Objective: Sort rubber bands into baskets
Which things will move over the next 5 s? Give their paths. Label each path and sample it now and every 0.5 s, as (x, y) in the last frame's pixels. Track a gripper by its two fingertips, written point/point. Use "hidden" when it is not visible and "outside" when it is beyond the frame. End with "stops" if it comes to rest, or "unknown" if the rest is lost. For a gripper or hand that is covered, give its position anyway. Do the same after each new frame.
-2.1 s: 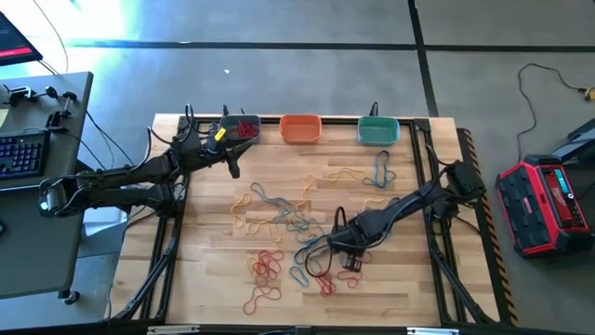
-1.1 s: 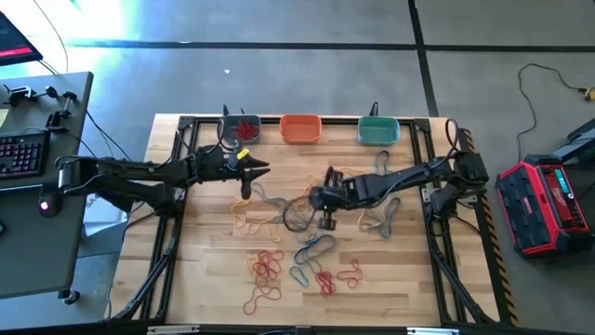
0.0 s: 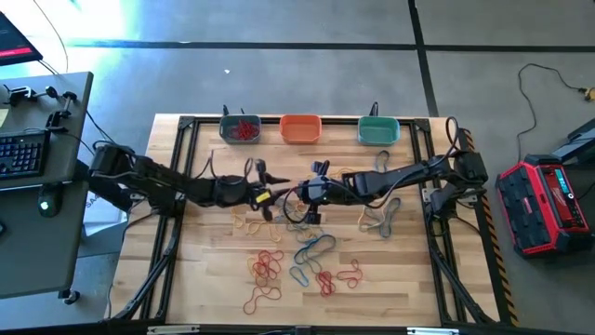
red rubber band: (295, 195) (294, 195) (295, 196) (289, 190) (271, 165) (254, 129) (246, 128) stops
robot's left gripper: (291, 182)/(292, 189) (294, 182)/(294, 189) (295, 190)/(294, 195) (291, 181)/(291, 181) (271, 152)/(271, 152) (245, 125)/(245, 125) (238, 123)/(239, 123) (236, 124)/(241, 127) (250, 132)/(253, 135) (261, 151)/(263, 154) (261, 210)/(260, 214)
robot's right gripper: (297, 191)/(297, 191) (296, 191)/(296, 191) (295, 196)/(295, 196) (297, 197)/(297, 194) (300, 195)/(302, 186) (300, 195)/(303, 186) (300, 195)/(303, 186) (300, 194)/(303, 186) (302, 197)/(304, 188) (300, 201)/(302, 192) (296, 212)/(297, 203)

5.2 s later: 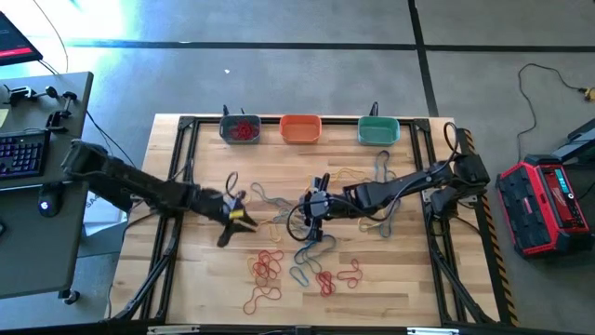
red rubber band: (267, 263) (267, 263) (267, 263) (266, 262) (265, 255) (263, 236) (232, 250) (229, 256) (234, 259) (240, 262) (242, 262)
red rubber band: (268, 268) (268, 268) (268, 268) (268, 266) (268, 256) (267, 237) (245, 253) (240, 259) (242, 260) stops
robot's left gripper: (258, 227)/(256, 232) (267, 248)/(265, 254) (267, 250)/(266, 256) (266, 250)/(266, 251) (265, 244)/(265, 244) (259, 229)/(259, 229) (231, 242)/(231, 242) (228, 245)/(228, 249) (237, 248)/(235, 256) (238, 246)/(238, 250) (242, 249)/(242, 253)

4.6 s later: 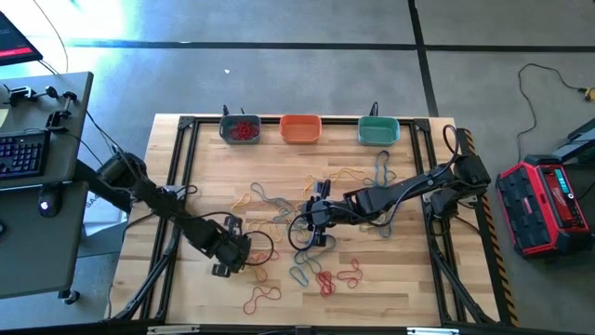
red rubber band: (241, 262) (243, 262) (244, 262) (244, 260) (244, 261) (244, 262) (242, 254) (241, 227) (241, 177) (243, 139) (245, 129)
robot's left gripper: (238, 248)/(237, 250) (243, 248)/(242, 252) (242, 250)/(242, 254) (242, 250)/(242, 250) (241, 248)/(241, 252) (241, 249)/(241, 250) (243, 247)/(243, 247) (246, 208)/(246, 208) (242, 164)/(242, 164) (233, 124)/(233, 124) (237, 120)/(237, 120)

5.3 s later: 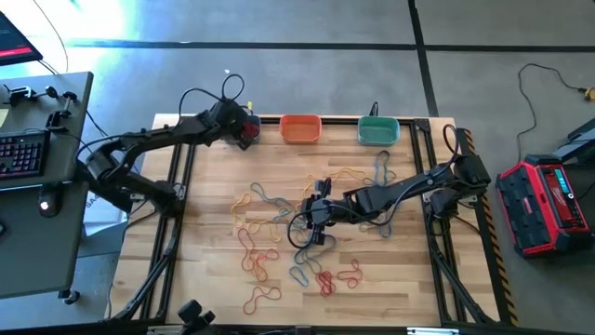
red rubber band: (246, 249) (246, 249) (246, 249) (246, 249) (246, 249) (248, 250) (250, 234) (248, 194) (247, 154) (247, 134) (245, 128)
robot's left gripper: (241, 122)/(244, 125) (256, 155)/(258, 161) (246, 221)/(243, 228) (245, 245)/(241, 252) (246, 243)/(243, 250) (244, 246)/(244, 247) (252, 235)/(252, 235) (250, 186)/(250, 186) (244, 148)/(244, 148) (239, 124)/(239, 124) (242, 112)/(242, 112)

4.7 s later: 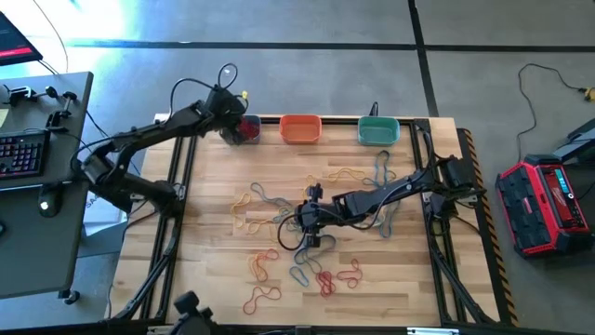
red rubber band: (351, 274) (351, 274) (351, 274) (351, 274) (351, 274) (351, 274) (351, 274) hidden hidden hidden (293, 225)
robot's left gripper: (240, 117)/(240, 117) (239, 112)/(240, 113) (248, 118)/(251, 123) (261, 175)/(262, 182) (269, 197)/(268, 204) (269, 197)/(268, 205) (269, 197)/(269, 204) (269, 203)/(268, 210) (279, 220)/(279, 223) (289, 215)/(288, 222) (290, 218)/(288, 228)
robot's right gripper: (296, 222)/(297, 213) (296, 222)/(297, 213) (296, 222)/(297, 213) (297, 237)/(297, 228) (347, 267)/(348, 258) (352, 268)/(356, 260) (356, 265)/(357, 265) (341, 244)/(341, 244) (315, 220)/(315, 220) (298, 221)/(298, 221) (295, 223)/(295, 223)

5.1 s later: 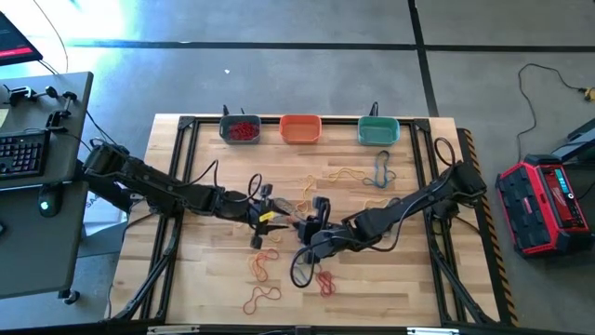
red rubber band: (293, 225) (292, 226) (284, 206) (264, 160) (245, 129) (242, 126) (247, 129) stops
robot's left gripper: (291, 216)/(289, 226) (291, 225)/(289, 231) (288, 206)/(288, 206) (259, 146)/(259, 146) (234, 110)/(234, 110) (236, 109)/(236, 109) (240, 118)/(240, 118) (236, 119)/(239, 122) (234, 124)/(239, 129) (232, 118)/(237, 121) (249, 141)/(250, 141)
robot's right gripper: (295, 224)/(295, 224) (293, 225)/(293, 225) (295, 227)/(297, 219) (296, 224)/(299, 213) (295, 218)/(299, 207) (295, 215)/(299, 203) (295, 214)/(298, 203) (295, 213)/(298, 202) (293, 214)/(297, 203) (293, 215)/(297, 204) (301, 217)/(304, 207)

